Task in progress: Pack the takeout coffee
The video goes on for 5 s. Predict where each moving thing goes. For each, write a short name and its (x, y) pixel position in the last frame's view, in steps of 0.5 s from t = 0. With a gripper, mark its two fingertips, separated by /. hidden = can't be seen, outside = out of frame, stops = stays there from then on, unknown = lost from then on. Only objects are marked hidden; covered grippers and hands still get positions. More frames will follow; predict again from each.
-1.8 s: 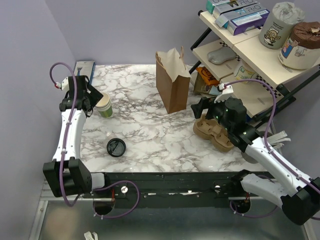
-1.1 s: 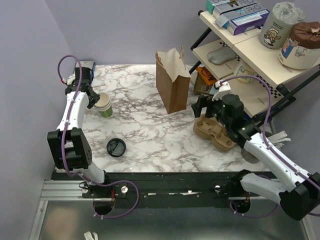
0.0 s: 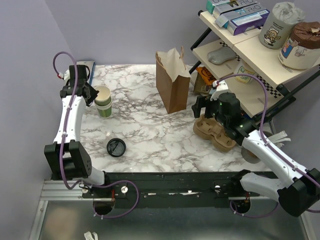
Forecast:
green paper cup: (102, 97) (101, 86) (135, 103) (161, 124) (165, 129) stops
black plastic lid: (116, 147) (116, 147) (116, 147) (116, 147) (116, 147) (116, 147) (116, 147) (123, 141) (133, 132) (138, 128) (138, 128)
black plastic lid: (116, 148) (116, 148) (116, 148) (116, 148) (116, 148) (116, 148) (116, 148) (123, 142) (133, 133) (138, 129) (138, 129)
robot's left gripper: (93, 98)/(93, 98) (89, 89)/(89, 89) (126, 100)/(126, 100) (155, 124)/(155, 124) (152, 125)/(159, 125) (108, 135)/(123, 125) (103, 157)/(115, 144) (113, 150)/(121, 142) (127, 138)/(135, 132) (125, 127)/(136, 120) (124, 127)/(131, 124)
robot's right gripper: (193, 106)/(209, 103) (195, 104)/(211, 101) (194, 105)/(210, 101) (192, 106)/(207, 102) (192, 107)/(208, 103) (180, 117)/(193, 109) (176, 118)/(188, 109) (177, 117)/(189, 109) (174, 117)/(186, 109) (170, 116)/(182, 107) (171, 114)/(184, 105)

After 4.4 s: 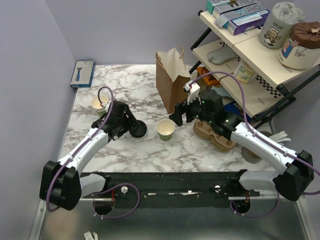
robot's left gripper: (126, 130)/(137, 122) (124, 127)/(131, 123) (127, 127)/(130, 126) (129, 127)/(130, 127) (129, 127)/(129, 127) (129, 128)/(129, 128) (129, 128)/(129, 128) (130, 125)/(130, 125) (129, 128)/(131, 128) stops
robot's right gripper: (170, 116)/(181, 107) (171, 115)/(183, 106) (173, 113)/(186, 104) (174, 112)/(187, 103) (175, 111)/(189, 102) (175, 110)/(189, 102) (175, 110)/(189, 102) (173, 112)/(187, 103) (171, 115)/(184, 106) stops

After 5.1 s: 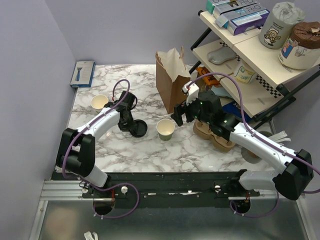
robot's right gripper: (171, 115)/(184, 106) (171, 115)/(184, 106) (155, 111)/(167, 101) (141, 118)/(151, 111) (140, 120)/(147, 115) (142, 125)/(146, 122) (143, 125)/(145, 124) (144, 124)/(146, 122) (145, 124)/(145, 124) (145, 122)/(145, 122) (145, 121)/(145, 121)

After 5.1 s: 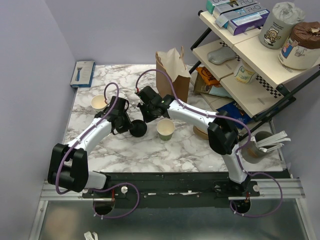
robot's left gripper: (128, 129)/(132, 127) (130, 130)/(130, 130) (129, 131)/(129, 131) (130, 130)/(130, 130) (130, 130)/(130, 130) (130, 131)/(130, 131) (128, 131)/(131, 129) (124, 132)/(134, 126) (125, 126)/(136, 120) stops
robot's right gripper: (144, 121)/(145, 120) (143, 122)/(146, 120) (140, 124)/(147, 121) (138, 126)/(144, 123) (139, 125)/(146, 122) (143, 124)/(144, 123) stops

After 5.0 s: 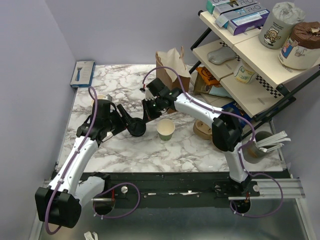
black plastic lid: (137, 126) (137, 125) (137, 125) (139, 125) (139, 125) (138, 126) (137, 126) (135, 127) (137, 125) (140, 124) (146, 131)
robot's left gripper: (126, 127)/(135, 121) (128, 125)/(136, 119) (126, 127)/(134, 121) (129, 126)/(136, 121) (132, 126)/(138, 121) (131, 130)/(136, 126) (129, 128)/(132, 126) (126, 128)/(130, 125) (129, 128)/(129, 128) (134, 126)/(134, 126) (142, 133)/(142, 133)
robot's right gripper: (143, 123)/(143, 123) (144, 122)/(144, 122) (144, 122)/(144, 122) (145, 123)/(145, 123) (146, 122)/(146, 122) (143, 122)/(143, 122) (143, 121)/(143, 121) (142, 122)/(142, 122) (142, 123)/(142, 123) (142, 118)/(149, 109) (159, 134)/(157, 116)

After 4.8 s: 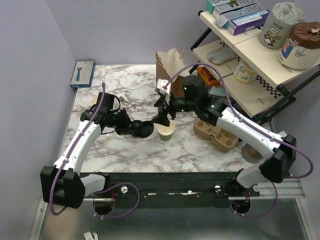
black plastic lid: (145, 130) (148, 134) (148, 135) (148, 135) (148, 134) (150, 132) (155, 127) (163, 123) (167, 122) stops
robot's left gripper: (139, 131)/(139, 131) (143, 136)/(143, 136) (143, 138)/(143, 138) (142, 138)/(142, 138) (143, 137)/(143, 137) (143, 137)/(143, 137) (135, 134)/(146, 123) (130, 122)/(140, 111) (147, 123)/(157, 114) (150, 125)/(161, 116) (152, 128)/(163, 120)
robot's right gripper: (151, 121)/(153, 106) (162, 139)/(156, 122) (156, 135)/(152, 118) (150, 129)/(151, 115) (158, 141)/(154, 124) (152, 137)/(149, 132) (152, 138)/(152, 137) (167, 116)/(167, 116) (168, 120)/(168, 120) (168, 119)/(170, 120) (169, 118)/(173, 120)

